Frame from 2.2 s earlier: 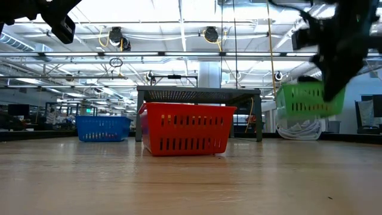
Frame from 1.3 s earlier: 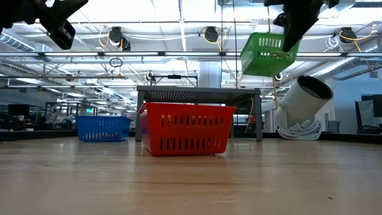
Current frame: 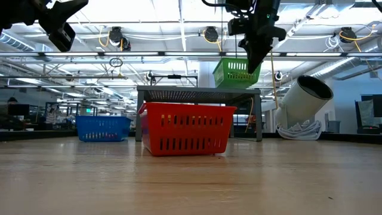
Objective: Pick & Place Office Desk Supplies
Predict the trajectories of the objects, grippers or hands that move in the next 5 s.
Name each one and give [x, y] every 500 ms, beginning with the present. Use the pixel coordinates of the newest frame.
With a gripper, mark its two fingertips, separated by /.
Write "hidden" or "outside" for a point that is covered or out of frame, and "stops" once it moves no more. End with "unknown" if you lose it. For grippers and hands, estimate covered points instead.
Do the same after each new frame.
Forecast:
robot's left gripper: outside outside outside outside outside outside [97, 9]/[94, 2] [96, 74]/[95, 74] [92, 113]/[90, 113] [86, 130]/[82, 131] [84, 129]/[84, 129]
robot's right gripper: [251, 70]/[251, 70] [246, 69]/[246, 69] [245, 69]/[244, 70] [244, 70]/[242, 70] [252, 63]/[249, 62] [245, 12]/[237, 11] outside outside outside outside outside

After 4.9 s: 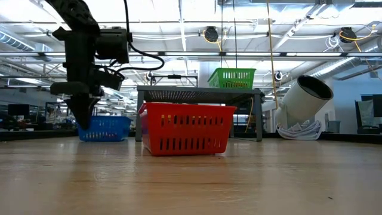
blue plastic basket: [104, 128] [110, 98] [120, 56] [133, 53] [143, 68] [149, 69] [154, 69] [157, 70] [156, 73] stops
robot's left gripper: [84, 130]/[84, 130] [90, 98]/[90, 98] [106, 43]/[106, 43] [120, 48]/[120, 48] [130, 68]/[130, 68] [138, 67]/[138, 67] [143, 66]/[143, 66] [145, 70]/[145, 70] [145, 73]/[144, 73] stops

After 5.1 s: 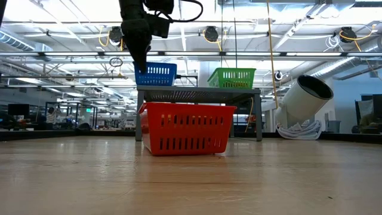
blue plastic basket: [155, 75] [155, 75] [155, 75] [154, 75] [154, 75] [156, 75] [165, 77] [161, 77] [157, 76] [155, 74] [153, 71]
robot's left gripper: [144, 74]/[144, 73] [147, 74]/[147, 72] [147, 74]/[147, 73] [147, 73]/[147, 73] [147, 73]/[147, 73] [150, 73]/[150, 73] [152, 82]/[152, 82] [144, 77]/[144, 77] [145, 77]/[145, 76] [145, 76]/[145, 75] [145, 66]/[145, 66]

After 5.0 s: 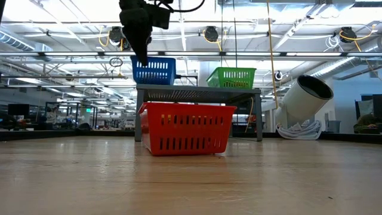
red plastic basket: [187, 129] [187, 129] [187, 129] [187, 129] [187, 129] [187, 129] [187, 129] [187, 129] [187, 129] [186, 129] [188, 117]
robot's left gripper: [145, 66]/[145, 66] [149, 64]/[149, 63] [153, 65]/[153, 62] [153, 65]/[154, 63] [161, 62]/[163, 59] [176, 24]/[178, 8] outside outside [144, 14]/[141, 3] stops
robot's right gripper: outside outside outside outside outside outside outside [256, 27]/[244, 34] [215, 93]/[207, 95] [209, 110]/[204, 110] [200, 96]/[200, 96]

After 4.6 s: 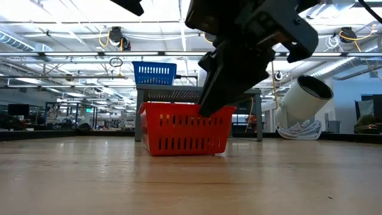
red plastic basket: [186, 129] [189, 114] [202, 78] [226, 100] [237, 115] [240, 127] stops
thin red cable: hidden [174, 143] [174, 143] [174, 143] [174, 143] [174, 143] [174, 143] [174, 143] [174, 143] [178, 143] [182, 143]
robot's left gripper: [142, 15]/[141, 3] [141, 16]/[139, 2] [140, 16]/[138, 1] [139, 16]/[133, 1] [137, 23]/[129, 4] [140, 24]/[131, 6] [155, 96]/[161, 93] [144, 129]/[157, 125] [150, 148]/[164, 146] [162, 151]/[172, 151] [169, 152]/[169, 152]
robot's right gripper: [208, 110]/[205, 110] [203, 89]/[203, 89] [216, 45]/[216, 45] [236, 59]/[236, 59] [257, 93]/[255, 93] [260, 72]/[247, 84] outside/[235, 9] outside outside outside outside

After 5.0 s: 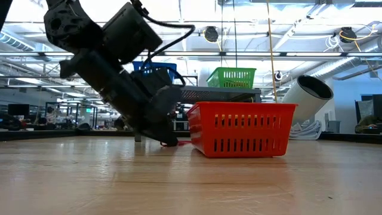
thin red cable: [182, 143] [183, 121] [186, 51] [196, 43] [207, 36] [229, 62] [227, 73] [227, 77] stops
robot's left gripper: [169, 152]/[169, 152] [176, 94]/[176, 94] [184, 18]/[184, 18] outside [205, 13]/[205, 13] [225, 38]/[225, 38] [221, 44]/[223, 41] [218, 14]/[219, 0] outside outside outside
robot's right gripper: outside outside outside outside outside outside outside outside outside/[265, 9] [266, 25]/[251, 34] [265, 93]/[252, 96]

